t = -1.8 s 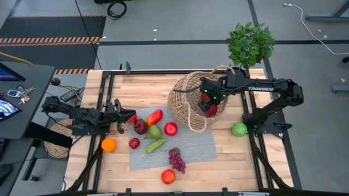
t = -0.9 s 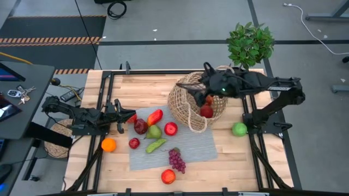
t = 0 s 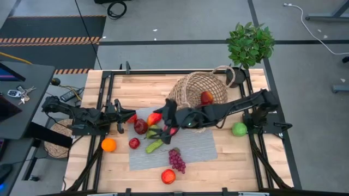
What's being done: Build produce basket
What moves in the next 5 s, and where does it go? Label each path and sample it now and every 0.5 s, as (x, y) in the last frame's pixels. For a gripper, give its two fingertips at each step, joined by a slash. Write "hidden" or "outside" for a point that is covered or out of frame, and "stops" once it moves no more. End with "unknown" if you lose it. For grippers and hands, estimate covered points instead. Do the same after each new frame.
green bumpy gourd: (156, 145) (156, 145) (156, 145) hidden hidden (156, 145) (155, 144) (151, 142) (151, 137) (153, 131) (164, 121)
robot's right gripper: (149, 129)/(154, 113) (141, 153)/(142, 135) (142, 164)/(140, 148) (145, 160)/(142, 145) (149, 160)/(146, 145) (156, 154)/(154, 141) (156, 150)/(155, 141) (155, 148)/(154, 142) (152, 140)/(151, 133) (154, 135)/(154, 127) (163, 124)/(164, 116)

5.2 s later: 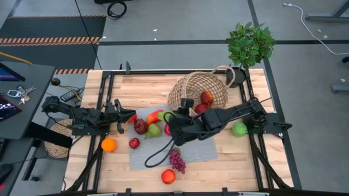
green bumpy gourd: (170, 116) (182, 109) (183, 107) (183, 105) (183, 104) (183, 103) (184, 103) (187, 103) (189, 106) (188, 101) (193, 96)
robot's right gripper: (172, 119)/(173, 112) (184, 112)/(186, 105) (186, 109)/(188, 102) (187, 107)/(186, 100) (187, 107)/(185, 100) (187, 107)/(185, 100) (186, 108)/(186, 100) (191, 107)/(192, 99) (193, 112)/(194, 104) (188, 105)/(192, 99) (189, 102)/(193, 96)

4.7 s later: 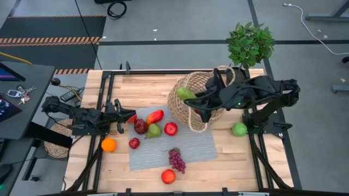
green bumpy gourd: (188, 96) (196, 96) (204, 94) (204, 90) (201, 89) (196, 94) (194, 96) (192, 97) stops
robot's right gripper: (189, 102)/(193, 96) (194, 99)/(199, 94) (205, 98)/(209, 94) (204, 93)/(208, 88) (200, 92)/(202, 87) (198, 99)/(199, 93) (197, 97)/(199, 90) (209, 102)/(211, 92) (226, 113)/(229, 104) (231, 123)/(234, 114) (231, 128)/(236, 117)

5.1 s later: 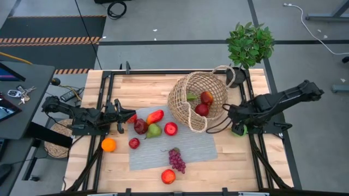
green apple: (239, 129) (239, 129) (239, 129) (239, 129) (238, 128) hidden hidden hidden (207, 101) (201, 89) (197, 90)
robot's right gripper: (231, 128)/(236, 117) (235, 134)/(237, 122) (236, 136)/(238, 122) (240, 136)/(240, 122) (240, 135)/(239, 122) (227, 140)/(226, 127) (228, 143)/(228, 129) (214, 138)/(213, 123) (208, 106)/(212, 90) (200, 96)/(203, 82) (199, 95)/(197, 83)

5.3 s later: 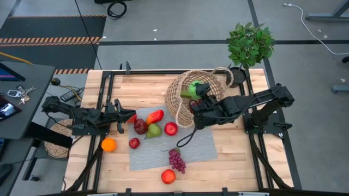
green apple: (196, 90) (196, 91) (198, 92) (201, 94) (204, 96) (190, 101) (179, 100) (180, 97) (185, 96) (190, 94) (194, 94)
robot's right gripper: (200, 95)/(196, 85) (200, 93)/(195, 83) (198, 103)/(197, 89) (197, 106)/(202, 93) (198, 100)/(210, 94) (184, 105)/(195, 105) (172, 99)/(181, 103) (173, 96)/(183, 100) (186, 97)/(196, 97) (189, 99)/(195, 91) (194, 100)/(196, 89)

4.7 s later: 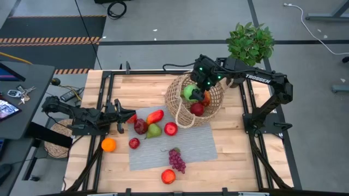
green apple: (191, 93) (196, 94) (197, 100) (201, 101) (201, 99) (199, 95) (192, 94) stops
robot's right gripper: (189, 99)/(194, 90) (196, 101)/(197, 90) (196, 106)/(198, 96) (200, 109)/(204, 99) (199, 106)/(205, 96) (197, 102)/(203, 92) (197, 101)/(204, 90) (177, 107)/(181, 93) (172, 141)/(171, 123) (174, 161)/(172, 143) (158, 169)/(156, 152)

